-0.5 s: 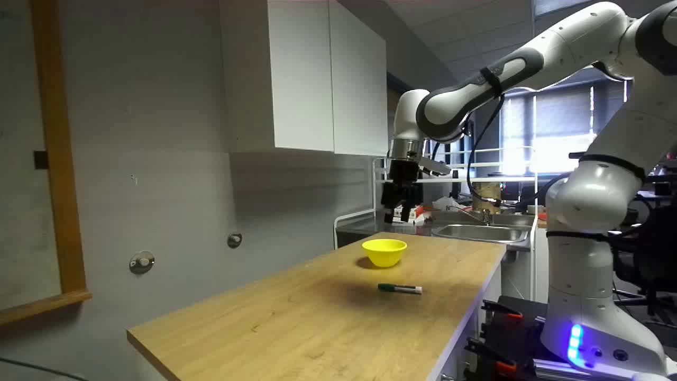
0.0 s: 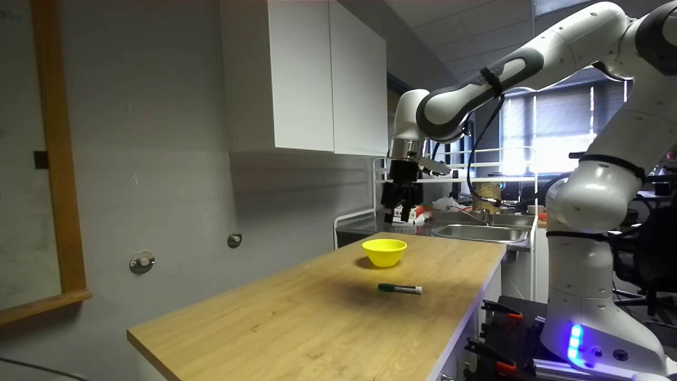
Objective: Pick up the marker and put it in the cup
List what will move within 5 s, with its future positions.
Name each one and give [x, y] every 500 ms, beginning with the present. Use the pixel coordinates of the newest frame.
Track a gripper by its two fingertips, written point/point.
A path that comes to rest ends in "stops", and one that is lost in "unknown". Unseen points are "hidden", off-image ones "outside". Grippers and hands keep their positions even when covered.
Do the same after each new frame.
green-capped marker: [400, 289] [400, 289] [400, 289] [400, 289] [400, 289] [400, 289] [400, 289] [402, 285] [401, 272] [380, 281] [379, 282]
gripper: [404, 221]/[389, 222] [404, 221]/[389, 223] [402, 234]/[387, 238] [397, 252]/[383, 260] [393, 270]/[381, 280] [402, 290]/[392, 301] [404, 299]/[400, 304] [404, 295]/[404, 296] [407, 280]/[406, 281] [404, 269]/[403, 271] [394, 254]/[387, 264]

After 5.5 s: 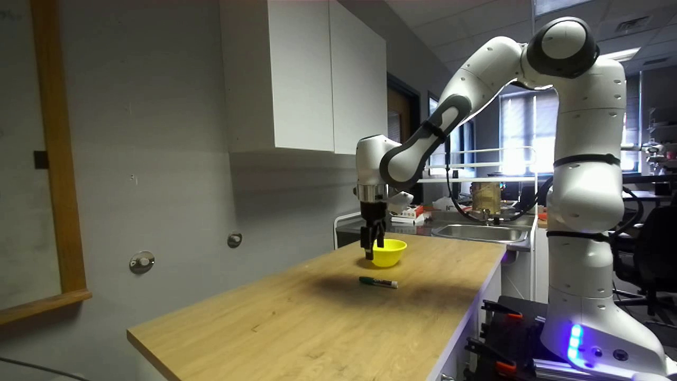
green-capped marker: [379, 282] [379, 282] [379, 282] [378, 282] [377, 282] [376, 277] [374, 253] [376, 228] [378, 226] [381, 233] [384, 237]
gripper: [380, 246]/[370, 258] [383, 263]/[373, 276] [380, 269]/[370, 282] [379, 274]/[368, 286] [376, 281]/[371, 286] [375, 280]/[372, 284] [372, 251]/[368, 253] [376, 224]/[372, 226] [380, 223]/[375, 225] [383, 234]/[377, 235] [388, 239]/[383, 241]

